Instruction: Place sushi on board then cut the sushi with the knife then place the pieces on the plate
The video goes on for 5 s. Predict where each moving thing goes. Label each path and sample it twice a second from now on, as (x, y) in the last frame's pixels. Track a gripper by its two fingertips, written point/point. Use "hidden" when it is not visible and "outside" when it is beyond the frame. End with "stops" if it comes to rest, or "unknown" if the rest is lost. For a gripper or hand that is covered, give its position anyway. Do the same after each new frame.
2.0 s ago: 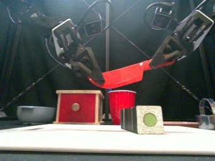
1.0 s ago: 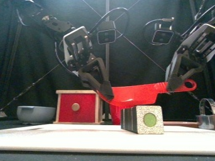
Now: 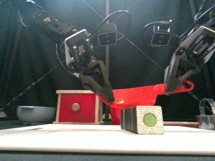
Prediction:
red plastic knife: (143, 95) (143, 96) (145, 105) (146, 114) (143, 114) (143, 95) (144, 91) (146, 94) (147, 99) (147, 107) (149, 117)
robot's left gripper: (114, 99)/(115, 96) (114, 99)/(115, 96) (113, 108)/(113, 105) (113, 116)/(114, 114) (113, 116)/(114, 115) (114, 96)/(114, 93) (113, 91)/(112, 87) (113, 95)/(112, 91) (113, 98)/(112, 95) (112, 110)/(111, 108) (113, 117)/(112, 116)
robot's right gripper: (163, 88)/(162, 89) (163, 89)/(162, 91) (165, 101)/(164, 102) (166, 113)/(165, 114) (159, 111)/(158, 111) (158, 90)/(158, 91) (166, 82)/(165, 83) (168, 91)/(167, 92) (170, 95)/(169, 96) (170, 104)/(169, 105) (170, 113)/(169, 113)

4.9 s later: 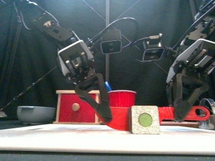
red plastic knife: (149, 117) (147, 117) (146, 117) (143, 94) (146, 90) (146, 91) (148, 98) (150, 106) (153, 116) (156, 113) (151, 78)
toy sushi piece with green centre: (144, 120) (144, 120) (144, 120) (144, 120) (144, 120) (144, 120) (144, 120) (144, 120) (146, 120) (149, 120) (149, 120)
robot's left gripper: (113, 117)/(112, 116) (113, 117)/(113, 116) (113, 117)/(113, 117) (112, 95)/(110, 92) (115, 98)/(114, 94) (115, 99)/(114, 96) (115, 100)/(114, 97) (114, 108)/(112, 105) (111, 115)/(110, 113) (112, 113)/(111, 110) (119, 80)/(117, 73)
robot's right gripper: (171, 113)/(170, 114) (166, 112)/(165, 112) (165, 111)/(164, 111) (161, 84)/(161, 85) (169, 81)/(168, 83) (169, 83)/(168, 84) (170, 86)/(169, 88) (180, 102)/(179, 104) (190, 115)/(189, 116) (193, 110)/(191, 111) (176, 71)/(174, 73)

